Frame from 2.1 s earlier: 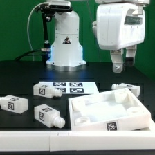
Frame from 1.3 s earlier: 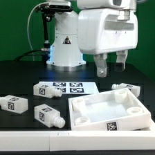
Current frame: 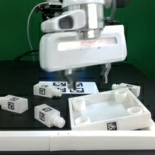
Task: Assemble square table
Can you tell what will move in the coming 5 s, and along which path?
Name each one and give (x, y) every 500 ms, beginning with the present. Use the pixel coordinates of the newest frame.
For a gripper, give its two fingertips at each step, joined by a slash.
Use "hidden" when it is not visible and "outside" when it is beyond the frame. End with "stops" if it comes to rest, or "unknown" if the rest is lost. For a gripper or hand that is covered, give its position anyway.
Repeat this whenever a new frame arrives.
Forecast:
white square tabletop: (108, 111) (108, 111) (108, 111) (108, 111) (109, 111) (111, 111) (111, 111) (104, 112) (106, 116) stops
gripper: (72, 90)/(98, 85) (68, 96)/(95, 90) (65, 104)/(91, 99) (64, 107)/(90, 102) (62, 110)/(88, 106) (70, 109)/(81, 108) (73, 108)/(75, 108) (63, 108)/(66, 108) (68, 110)/(70, 110) (64, 111)/(73, 110) (74, 92)/(99, 91)

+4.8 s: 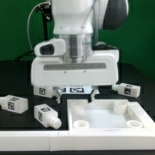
white table leg: (47, 116) (47, 116) (47, 116) (47, 116) (47, 116) (47, 116) (47, 116) (48, 113) (52, 94) (66, 82) (77, 77)
gripper: (63, 104)/(87, 103) (74, 92)/(100, 90) (105, 86)/(128, 84) (87, 87)/(111, 85) (77, 90)/(102, 87) (39, 105)/(65, 99) (29, 115)/(54, 109) (34, 116)/(52, 112) (42, 95)/(52, 92) (46, 87)/(53, 85) (75, 75)/(76, 74)

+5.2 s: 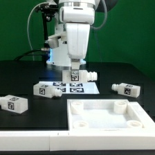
white table leg: (79, 76) (81, 80) (82, 84) (83, 88) (86, 91) stops
gripper: (75, 75)/(74, 74) (83, 81)/(79, 79) (86, 85)/(79, 83) (87, 89)/(79, 87) (91, 92)/(83, 91) (96, 89)/(79, 86) (109, 79)/(97, 77) (115, 77)/(111, 75) (133, 79)/(140, 75) (134, 80)/(144, 76) (134, 82)/(145, 79)

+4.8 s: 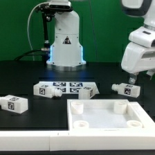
white table leg: (127, 90) (127, 90) (127, 90) (127, 90) (127, 90) (125, 86) (118, 73) (118, 69) (119, 68) (122, 70) (128, 78)
gripper: (135, 83)/(147, 80) (128, 84)/(141, 81) (132, 90)/(146, 89) (134, 87)/(147, 87) (127, 91)/(141, 91) (131, 91)/(137, 91) (119, 74)/(128, 74) (122, 76)/(131, 76) (116, 66)/(128, 64) (115, 67)/(128, 65) (111, 60)/(124, 61)

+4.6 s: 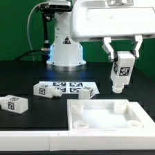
white table leg: (122, 70) (129, 80) (136, 91) (137, 97) (137, 102) (137, 105) (135, 106) (134, 108) (134, 108) (134, 108) (137, 109)
gripper: (116, 62)/(130, 61) (109, 63)/(123, 63) (132, 81)/(146, 80) (133, 86)/(147, 85) (131, 91)/(145, 91) (131, 98)/(144, 98) (125, 100)/(149, 99) (123, 100)/(154, 97) (121, 101)/(149, 99) (128, 101)/(142, 101) (135, 100)/(143, 104)

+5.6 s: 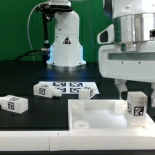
gripper: (127, 100)/(152, 104) (121, 101)/(154, 102) (123, 104)/(152, 104) (129, 103)/(142, 105) (129, 102)/(135, 105) (126, 99)/(151, 104) (122, 101)/outside (130, 102)/(146, 102) (130, 100)/(142, 103) (136, 100)/(140, 105) (131, 100)/outside

